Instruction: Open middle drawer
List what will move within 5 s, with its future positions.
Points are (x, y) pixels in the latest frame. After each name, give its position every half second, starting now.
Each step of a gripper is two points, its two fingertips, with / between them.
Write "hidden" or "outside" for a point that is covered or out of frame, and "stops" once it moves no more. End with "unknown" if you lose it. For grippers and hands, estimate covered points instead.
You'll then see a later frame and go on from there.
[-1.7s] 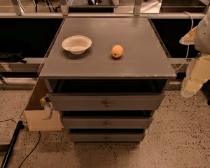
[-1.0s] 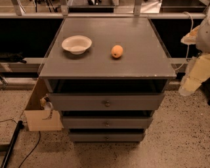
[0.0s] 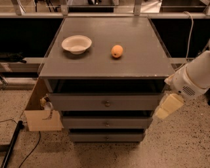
robot gripper: (165, 81)/(157, 117) (158, 90)/(151, 125) (152, 99)/(144, 133) (146, 106)/(139, 139) (143, 110)/(136, 142) (139, 114)/(133, 144) (136, 118)/(130, 146) (134, 120)/(127, 149) (134, 119)/(124, 148) (133, 118)/(123, 147) (133, 118)/(125, 148)

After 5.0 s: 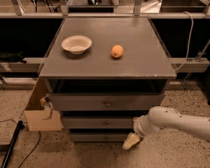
grey drawer with brass knob: (107, 121) (107, 121) (107, 121) (107, 121) (107, 121) (107, 121) (107, 121) (107, 121) (107, 121) (107, 123) (107, 128)
robot gripper: (133, 118)/(125, 148) (130, 115)/(123, 145) (128, 112)/(121, 141) (127, 111)/(121, 140) (127, 111)/(122, 139) (127, 111)/(122, 139) (128, 111)/(124, 139) (129, 112)/(125, 138) (128, 114)/(125, 134) (129, 119)/(127, 131) (131, 126)/(129, 136)

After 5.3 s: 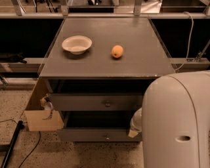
robot gripper: (131, 126)/(129, 136) (131, 125)/(129, 135) (131, 124)/(129, 134) (131, 123)/(129, 137) (132, 121)/(129, 140) (134, 126)/(132, 138) (136, 131)/(135, 138) (136, 131)/(135, 138) (136, 131)/(135, 138) (136, 126)/(133, 148) (137, 125)/(134, 155)

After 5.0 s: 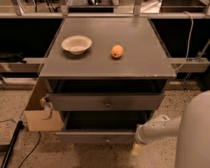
robot gripper: (137, 125)/(134, 155) (141, 133)/(137, 160) (141, 134)/(139, 151) (141, 135)/(139, 151) (141, 136)/(139, 150) (141, 136)/(139, 150) (141, 135)/(137, 159) (141, 135)/(138, 166) (142, 133)/(139, 167) (142, 133)/(139, 165) (142, 133)/(137, 157)

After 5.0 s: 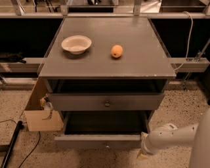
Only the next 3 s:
grey drawer with brass knob: (107, 132) (107, 135) (107, 139) stops
robot gripper: (142, 133)/(137, 157) (143, 138)/(141, 154) (144, 145)/(142, 156) (144, 145)/(142, 156) (144, 145)/(142, 156) (144, 143)/(142, 159) (145, 136)/(142, 167)

